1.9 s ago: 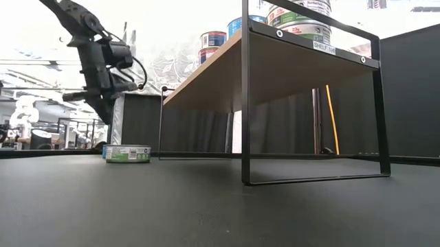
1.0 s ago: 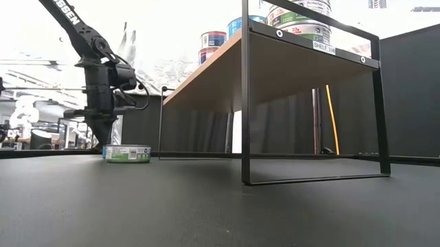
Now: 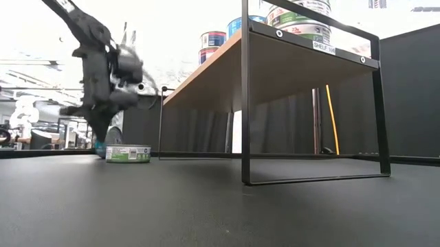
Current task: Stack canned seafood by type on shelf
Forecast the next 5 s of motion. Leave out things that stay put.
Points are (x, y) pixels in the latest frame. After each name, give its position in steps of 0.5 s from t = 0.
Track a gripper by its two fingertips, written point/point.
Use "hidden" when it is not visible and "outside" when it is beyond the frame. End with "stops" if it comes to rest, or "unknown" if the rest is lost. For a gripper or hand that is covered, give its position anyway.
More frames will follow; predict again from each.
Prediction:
blue seafood can: (109, 143) (109, 142) (109, 142) (108, 142) (105, 75) (158, 35) (224, 6) (240, 3) (245, 6) stops
left gripper: (100, 142)/(104, 141) (100, 135)/(112, 137) (99, 129)/(121, 132) (97, 130)/(114, 138) (100, 76)/(109, 71) outside outside outside (239, 22)/(242, 20) (240, 22)/(243, 20) (229, 21)/(231, 20)

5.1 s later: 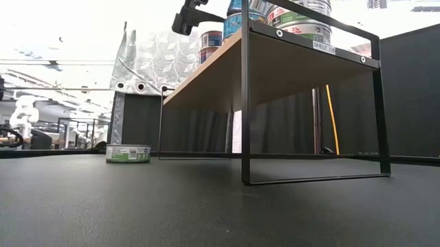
green and white seafood can: (128, 154) (128, 154) (128, 154) (128, 154) (127, 149) (111, 141) (90, 139) (73, 139) (69, 129) (85, 104) hidden
left gripper: (226, 21)/(228, 20) (189, 32)/(192, 30) (118, 72)/(124, 67) (107, 137)/(112, 136) (103, 147)/(107, 145) (98, 110)/(102, 109) (86, 92)/(96, 92) (68, 105)/(88, 105) (67, 109)/(88, 108) (89, 99)/(98, 96) outside

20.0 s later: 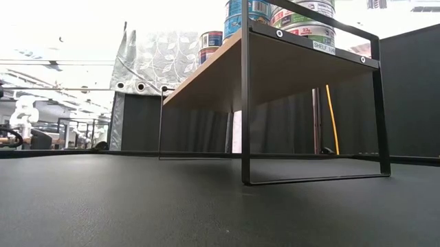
left gripper: outside outside outside outside (150, 9)/(152, 8) (140, 28)/(141, 25) (129, 33)/(130, 30) (122, 46)/(123, 43) (115, 58)/(117, 55) (114, 60)/(115, 57) (112, 62)/(114, 60)
right gripper: outside outside outside outside outside (350, 41)/(351, 38) (340, 59)/(341, 56) (339, 66)/(341, 63) (339, 72)/(340, 69) (340, 65)/(342, 63) (342, 59)/(343, 56)

